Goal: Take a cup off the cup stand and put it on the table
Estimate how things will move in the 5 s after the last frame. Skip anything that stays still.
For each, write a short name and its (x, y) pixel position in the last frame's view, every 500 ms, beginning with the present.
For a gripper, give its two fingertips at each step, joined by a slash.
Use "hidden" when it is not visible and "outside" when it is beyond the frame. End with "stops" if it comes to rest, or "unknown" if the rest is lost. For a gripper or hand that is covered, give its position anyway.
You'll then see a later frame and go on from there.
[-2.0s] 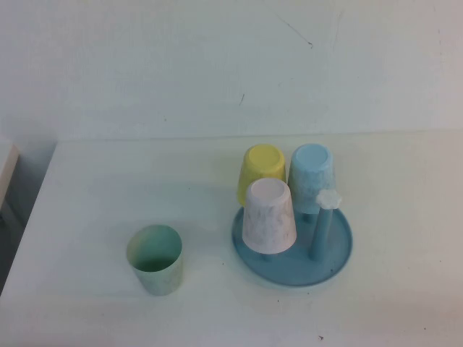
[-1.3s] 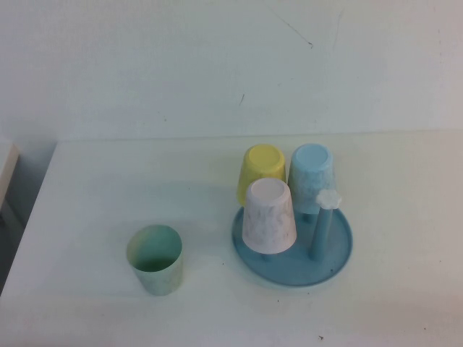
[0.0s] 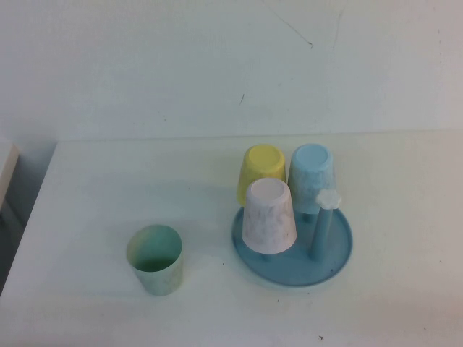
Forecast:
robot's right gripper: outside outside outside outside outside outside outside outside (400, 132)/(401, 130) (338, 157)/(350, 130) (318, 169)/(331, 143)

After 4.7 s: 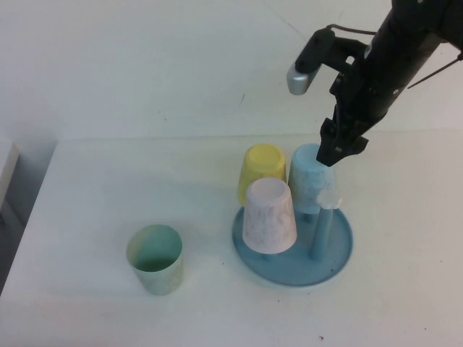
light blue cup: (312, 178) (310, 179) (306, 180) (303, 172) (313, 124) (339, 138) (355, 192) (350, 190) (349, 177) (351, 150) (351, 137)
robot's right gripper: (324, 160)/(337, 133) (316, 177)/(327, 152) (308, 183)/(318, 158) (305, 180)/(315, 156) (313, 128)/(327, 102) (343, 92)/(366, 64) (365, 207)/(387, 201) (371, 180)/(374, 200) (374, 165)/(371, 207) (380, 116)/(372, 163) (379, 115)/(373, 160)

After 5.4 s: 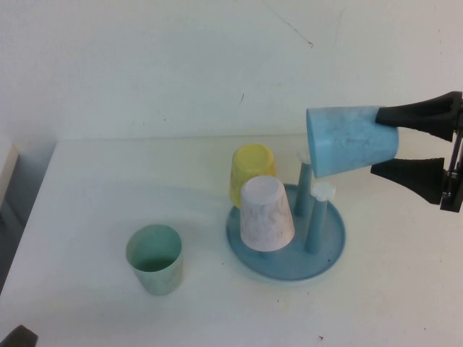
light blue cup: (350, 140) (348, 152) (350, 142) (351, 137) (351, 136) (352, 135) (353, 130) (356, 115) (347, 116) (308, 130) (270, 144)
robot's left gripper: (27, 335)/(27, 335) (118, 290)/(118, 290) (178, 202)/(190, 214) (275, 128)/(286, 145) (302, 127)/(313, 137) (309, 133)/(319, 140) (360, 133)/(375, 145) (373, 129)/(374, 130) (372, 129)/(373, 130) (373, 126)/(374, 127) (286, 149)/(287, 150)
robot's right gripper: (378, 120)/(373, 161) (374, 133)/(373, 169) (374, 135)/(373, 171) (378, 119)/(373, 158) (379, 117)/(374, 156) (379, 118)/(375, 155) (380, 117)/(376, 149) (384, 105)/(380, 134) (383, 108)/(382, 132) (380, 114)/(381, 139) (438, 96)/(437, 122)

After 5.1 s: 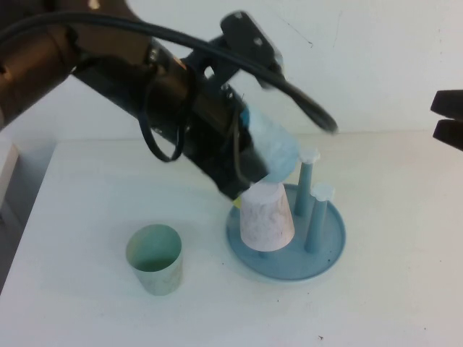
light blue cup: (262, 147) (214, 199) (191, 284) (192, 302) (198, 306) (204, 308) (209, 308) stops
robot's left gripper: (261, 172)/(262, 173) (230, 221)/(231, 223) (207, 311)/(208, 312) (204, 333)/(204, 334) (204, 333)/(206, 339) (225, 269)/(238, 295) (210, 209)/(211, 210) (155, 225)/(155, 225) (161, 297)/(161, 297) (167, 314)/(167, 314) (174, 322)/(174, 322)
robot's right gripper: (435, 102)/(436, 127) (428, 125)/(433, 144) (427, 132)/(435, 149) (426, 138)/(436, 154) (424, 144)/(436, 160) (424, 145)/(435, 160) (424, 147)/(431, 160) (434, 119)/(434, 119) (386, 134)/(386, 134) outside outside

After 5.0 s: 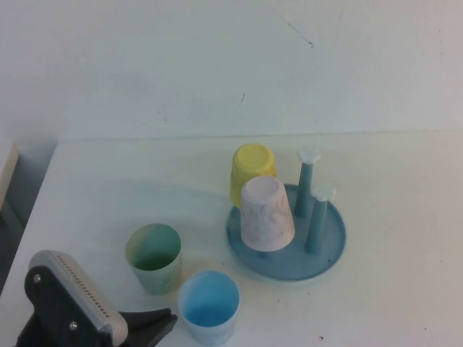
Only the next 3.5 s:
robot's left gripper: (174, 322)/(174, 322) outside outside outside outside stops

